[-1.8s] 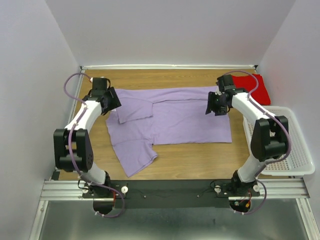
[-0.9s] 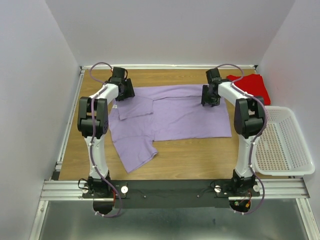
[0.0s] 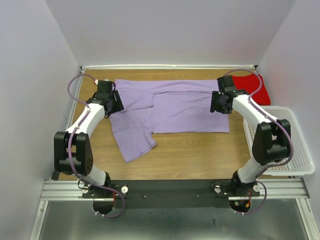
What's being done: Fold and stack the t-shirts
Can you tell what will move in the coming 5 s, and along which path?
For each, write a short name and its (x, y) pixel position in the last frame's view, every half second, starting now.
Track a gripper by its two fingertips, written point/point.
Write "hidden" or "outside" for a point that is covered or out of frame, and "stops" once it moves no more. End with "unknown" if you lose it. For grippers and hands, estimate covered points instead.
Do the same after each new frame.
robot's left gripper: (109, 112)/(121, 109) (109, 131)/(117, 128) (106, 128)/(113, 126) (108, 132)/(114, 129) (111, 130)/(111, 130) (108, 131)/(108, 131) (106, 132)/(106, 132) (106, 132)/(106, 132) (106, 132)/(106, 132) (106, 130)/(106, 130) (104, 120)/(104, 120)
robot's right gripper: (212, 111)/(222, 113) (215, 125)/(224, 126) (215, 125)/(225, 126) (216, 127)/(225, 129) (220, 128)/(229, 130) (222, 129)/(230, 132) (221, 132)/(229, 135) (222, 132)/(225, 134) (223, 133)/(223, 133) (226, 136)/(226, 136) (227, 123)/(227, 123)

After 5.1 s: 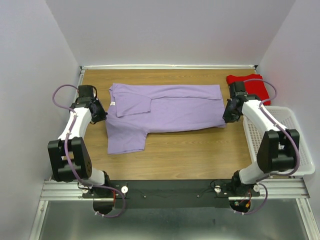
purple t-shirt: (161, 113) (162, 107) (163, 106) (163, 106) (163, 105) (163, 105) (163, 105) (163, 105) (164, 104) (165, 103) (166, 102)
robot's left gripper: (105, 118)/(105, 118) (106, 109)/(106, 109) (107, 104)/(107, 104) (108, 103)/(108, 103) (108, 103)/(108, 103) (108, 102)/(108, 102) (97, 105)/(108, 99) (118, 129)/(128, 127) (124, 129)/(131, 128) (128, 116)/(128, 116) (135, 90)/(135, 90)
robot's right gripper: (227, 122)/(227, 122) (226, 114)/(226, 114) (224, 110)/(224, 110) (224, 110)/(224, 110) (224, 108)/(224, 108) (224, 110)/(224, 110) (221, 108)/(228, 110) (218, 116)/(228, 119) (218, 124)/(227, 127) stops

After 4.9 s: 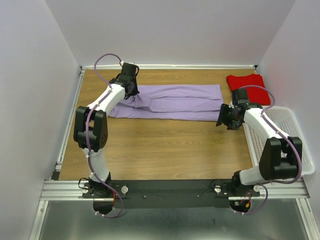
robot's left gripper: (133, 93)/(133, 93) (136, 88)/(136, 88) (131, 88)/(136, 88) (116, 91)/(122, 89) (105, 109)/(109, 107) (101, 114)/(104, 112) (98, 116)/(102, 114) (90, 109)/(100, 103) (105, 112)/(116, 109) (104, 115)/(115, 112) (107, 111)/(116, 108)
robot's right gripper: (217, 125)/(227, 128) (216, 126)/(226, 129) (207, 116)/(215, 118) (190, 113)/(194, 114) (182, 112)/(187, 113) (178, 110)/(182, 110) (178, 110)/(183, 111) (170, 112)/(179, 107) (167, 109)/(176, 101) (176, 98)/(185, 92) (190, 98)/(200, 96)

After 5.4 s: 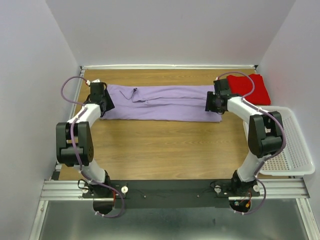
purple t-shirt: (161, 103) (160, 109) (159, 114) stops
robot's left gripper: (104, 109)/(111, 106) (101, 117)/(108, 114) (90, 122)/(99, 117) (111, 112)/(119, 107) (120, 107)/(124, 104) (124, 110)/(128, 107) (125, 108)/(125, 108) (121, 102)/(121, 102) (115, 103)/(115, 103) (109, 104)/(109, 104) (109, 102)/(109, 102)
robot's right gripper: (206, 110)/(214, 111) (211, 120)/(219, 123) (214, 125)/(223, 128) (165, 111)/(172, 108) (146, 115)/(152, 111) (137, 113)/(142, 108) (131, 114)/(135, 109) (131, 115)/(134, 111) (134, 114)/(134, 114) (135, 115)/(135, 115) (135, 114)/(136, 113)

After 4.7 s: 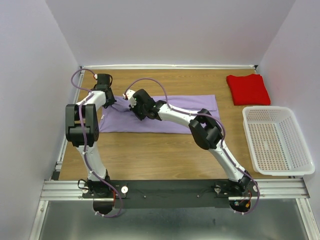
robot's right gripper: (136, 116)/(136, 116) (132, 112)/(134, 110) (129, 113)/(131, 111) (131, 114)/(134, 111) (137, 111)/(139, 109) (137, 109)/(139, 106) (134, 111)/(136, 109) (134, 110)/(134, 110) (134, 112)/(134, 112) (133, 111)/(134, 110) (130, 115)/(133, 111)

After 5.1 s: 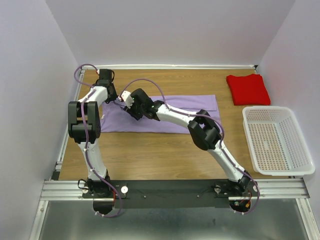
purple t-shirt: (158, 115) (158, 115) (158, 115) (158, 115) (160, 115) (162, 115) (158, 128) (156, 133) stops
robot's left gripper: (112, 100)/(112, 100) (113, 98)/(113, 98) (112, 99)/(112, 99) (107, 99)/(114, 97) (105, 102)/(114, 99) (113, 117)/(121, 115) (121, 91)/(128, 89) (130, 83)/(138, 83) (135, 79)/(144, 77) (149, 93)/(155, 92) (157, 89)/(163, 88)
robot's right gripper: (131, 116)/(133, 112) (134, 113)/(135, 112) (136, 113)/(136, 113) (137, 112)/(141, 106) (175, 116)/(182, 113) (188, 128)/(195, 126) (160, 159)/(166, 156) (145, 162)/(154, 158) (179, 146)/(190, 143) (186, 155)/(196, 153) (185, 155)/(194, 153)

